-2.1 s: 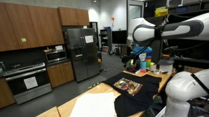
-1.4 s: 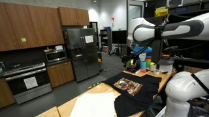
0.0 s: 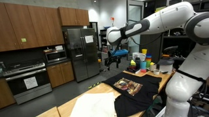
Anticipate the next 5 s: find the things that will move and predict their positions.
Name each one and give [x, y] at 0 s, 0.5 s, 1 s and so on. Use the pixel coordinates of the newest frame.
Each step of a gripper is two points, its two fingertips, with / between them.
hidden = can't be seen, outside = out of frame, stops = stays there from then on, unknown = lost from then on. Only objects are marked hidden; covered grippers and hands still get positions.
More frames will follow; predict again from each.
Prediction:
gripper: [117, 69]/[109, 71] [113, 70]/[105, 72] [112, 70]/[105, 72] [106, 70]/[100, 74] [101, 75]/[98, 80] [101, 76]/[99, 82] [101, 79]/[99, 85] [99, 81]/[97, 88] [96, 85]/[95, 91] stops

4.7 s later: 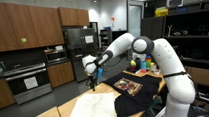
cream cloth tote bag: [95, 108] [95, 108] [95, 108] [95, 108] [95, 108] [95, 108] [95, 108] [95, 108] [95, 108] [95, 107] [96, 103]
gripper: [96, 85]/[94, 91] [96, 87]/[94, 93] [96, 91]/[93, 97] [96, 91]/[94, 96] [96, 91]/[94, 96] [96, 92]/[94, 97] [97, 93]/[94, 98] [97, 93]/[94, 98] [97, 94]/[96, 97] [97, 94]/[97, 95] [98, 87]/[98, 88]

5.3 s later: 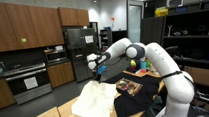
cream cloth tote bag: [96, 100] [99, 97] [99, 97] [98, 98] [96, 100] [93, 104] [87, 110] [85, 115] stops
gripper: [100, 83]/[100, 83] [103, 80]/[103, 80] [103, 83]/[103, 83] [101, 85]/[101, 85] [101, 86]/[100, 86] [96, 91]/[96, 91] [88, 99]/[87, 99] [82, 105]/[81, 108] [81, 101]/[79, 108] [87, 98]/[84, 107] [89, 100]/[87, 108]

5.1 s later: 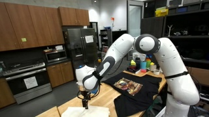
gripper: [90, 100]/[87, 109] [90, 103]/[88, 111] [90, 107]/[88, 115] [89, 107]/[87, 115] [90, 94]/[87, 102] [89, 93]/[86, 101] [89, 95]/[87, 103] [91, 98]/[89, 105] [91, 102]/[90, 109] [92, 106]/[90, 112] [92, 109]/[91, 112]

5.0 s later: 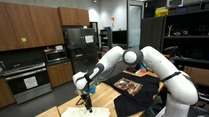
cream cloth tote bag: [86, 116] [87, 113] [91, 108] [92, 106] stops
gripper: [92, 109]/[91, 112] [93, 107]/[93, 107] [97, 98]/[96, 99] [98, 92]/[96, 95] [96, 91]/[92, 97] [92, 93]/[89, 99] [89, 92]/[86, 99] [88, 93]/[84, 100] stops

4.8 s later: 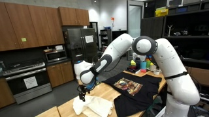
gripper: [89, 94]/[84, 101] [86, 95]/[80, 102] [83, 96]/[77, 103] [82, 97]/[75, 104] [81, 99]/[74, 106] [84, 101]/[76, 107] [79, 101]/[71, 107] [80, 102]/[71, 108] [81, 103]/[72, 109] [82, 103]/[73, 110] [82, 104]/[75, 111]

